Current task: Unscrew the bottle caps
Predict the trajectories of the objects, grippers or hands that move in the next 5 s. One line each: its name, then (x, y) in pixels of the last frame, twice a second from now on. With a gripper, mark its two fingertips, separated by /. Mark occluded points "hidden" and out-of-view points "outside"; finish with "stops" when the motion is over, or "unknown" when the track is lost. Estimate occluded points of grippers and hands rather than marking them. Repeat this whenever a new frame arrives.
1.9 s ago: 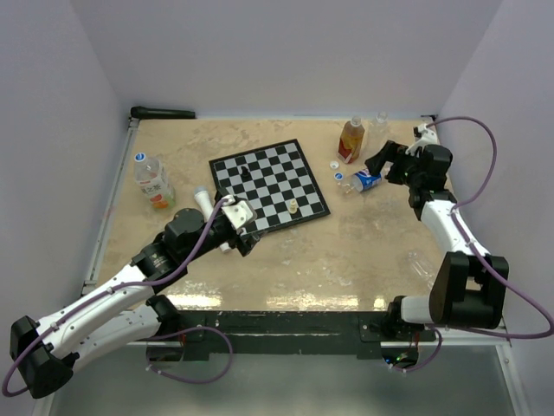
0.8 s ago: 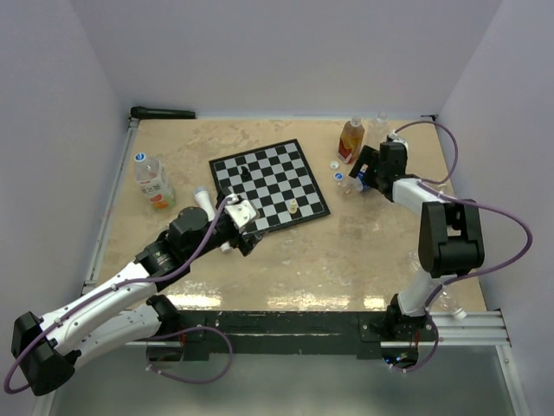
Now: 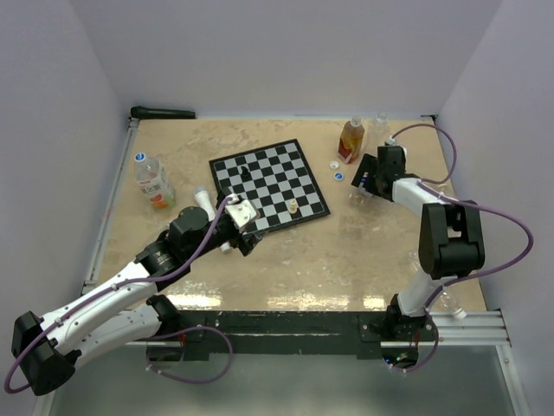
clear bottle with blue label: (367, 183) (370, 185) (371, 185) (376, 187) (382, 191) (384, 195) (384, 194) (389, 201) (381, 204) (327, 193) (327, 206)
white bottle cap: hidden hidden hidden hidden (384, 164) (380, 167) (379, 165) (378, 171) (352, 179) (293, 174) (292, 189)
robot's left gripper: (247, 201)/(267, 230) (247, 201)/(267, 230) (247, 202)/(267, 230) (247, 203)/(266, 231) (247, 203)/(267, 232) (247, 203)/(267, 232) (247, 203)/(267, 232) (247, 203)/(266, 232) (242, 200)/(263, 227) (235, 194)/(259, 222) (246, 204)/(266, 234)
robot's right gripper: (356, 183)/(380, 192) (356, 199)/(380, 205) (357, 193)/(383, 199) (362, 191)/(383, 197) (371, 202)/(388, 205) (370, 209)/(395, 211) (376, 201)/(389, 201) (383, 206)/(394, 205) (377, 214)/(385, 208) (328, 205)/(331, 194) (325, 216)/(327, 203)

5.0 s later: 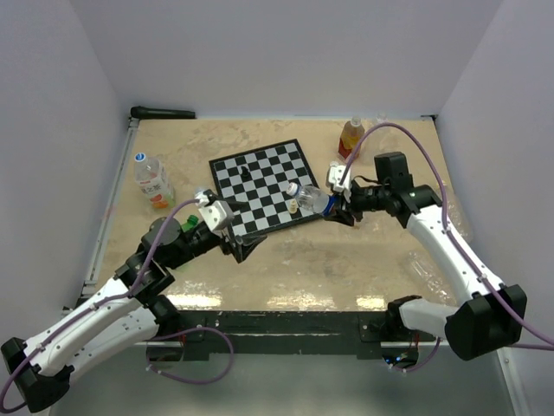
clear bottle with blue label: (327, 205) (330, 211) (330, 215) (329, 221) (326, 230) (326, 232) (327, 235) (326, 233) stops
white bottle cap: (292, 189) (294, 198) (294, 205) (292, 214) (289, 227) (290, 230) (291, 233) (290, 232) stops
robot's left gripper: (246, 204)/(266, 234) (263, 217)/(276, 248) (274, 225)/(281, 260) (286, 220)/(290, 249) (291, 213)/(295, 232) (290, 225)/(292, 242) (291, 232)/(292, 237) (285, 230)/(290, 234) (284, 230)/(290, 232) (266, 212)/(283, 236) (268, 218)/(273, 253)
robot's right gripper: (325, 216)/(327, 203) (329, 220)/(330, 207) (329, 224)/(330, 210) (330, 229)/(329, 215) (326, 242)/(324, 229) stops

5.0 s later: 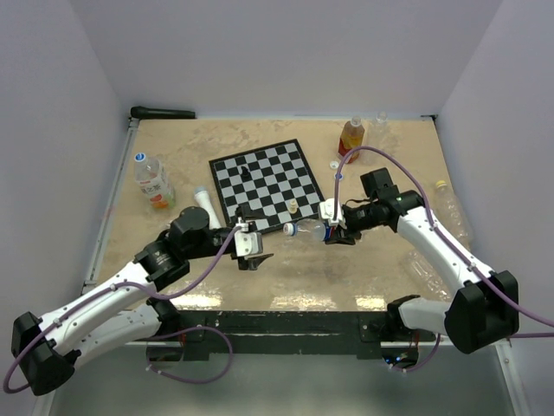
robot's left gripper: (268, 218)/(273, 253) (270, 222)/(274, 256) (270, 222)/(274, 256) (270, 222)/(275, 256) (270, 222)/(275, 256) (271, 222)/(275, 256) (271, 222)/(275, 256) (273, 226)/(275, 260) (278, 228)/(280, 257) (284, 224)/(288, 249) (289, 232)/(290, 240)

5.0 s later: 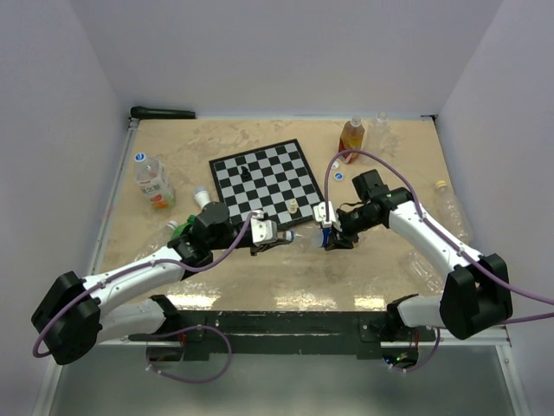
robot's left gripper: (289, 232)/(290, 239) (289, 230)/(290, 243) (289, 232)/(291, 242) (286, 233)/(290, 239) (278, 228)/(290, 235) (268, 215)/(283, 239) (278, 220)/(281, 248) (285, 230)/(286, 245) (286, 236)/(287, 244) (280, 237)/(285, 239) (267, 223)/(284, 237)

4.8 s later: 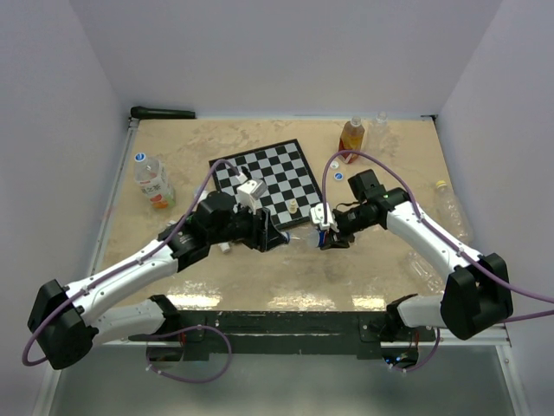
robot's left gripper: (274, 232)/(286, 239) (253, 201)/(272, 229) (266, 216)/(270, 251) (276, 222)/(276, 253) (284, 231)/(284, 249) (286, 237)/(286, 245) (279, 236)/(283, 240) (265, 223)/(281, 234) (254, 201)/(270, 233) (265, 220)/(270, 254) (267, 221)/(271, 256)

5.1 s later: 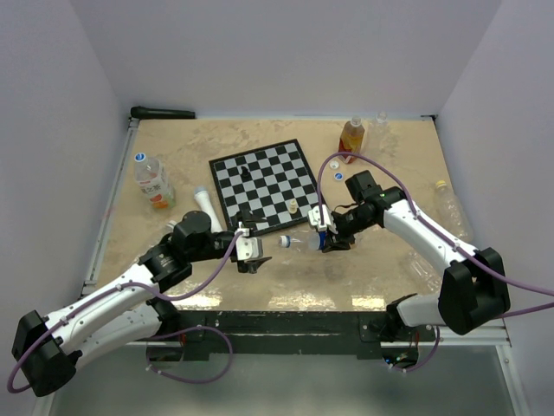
clear bottle with blue label: (319, 240) (319, 240) (319, 241) (319, 241) (319, 241) (319, 242) (332, 221) (356, 189) (367, 182) stops
white bottle cap: (283, 241) (283, 241) (283, 241) (284, 242) (281, 236) (273, 225) (273, 221) hidden hidden hidden hidden
robot's left gripper: (267, 222)/(271, 256) (269, 223)/(272, 256) (278, 230)/(279, 255) (283, 236)/(283, 250) (280, 237)/(283, 245) (271, 225)/(278, 229) (266, 225)/(273, 228) (302, 195)/(309, 198) (328, 180)/(335, 183) (329, 183)/(337, 185) (318, 177)/(334, 185)
robot's right gripper: (323, 250)/(319, 238) (322, 250)/(319, 238) (322, 250)/(319, 238) (322, 250)/(319, 239) (322, 251)/(319, 239) (322, 252)/(318, 240) (331, 234)/(330, 223) (354, 201)/(359, 191) (365, 191)/(372, 183) stops

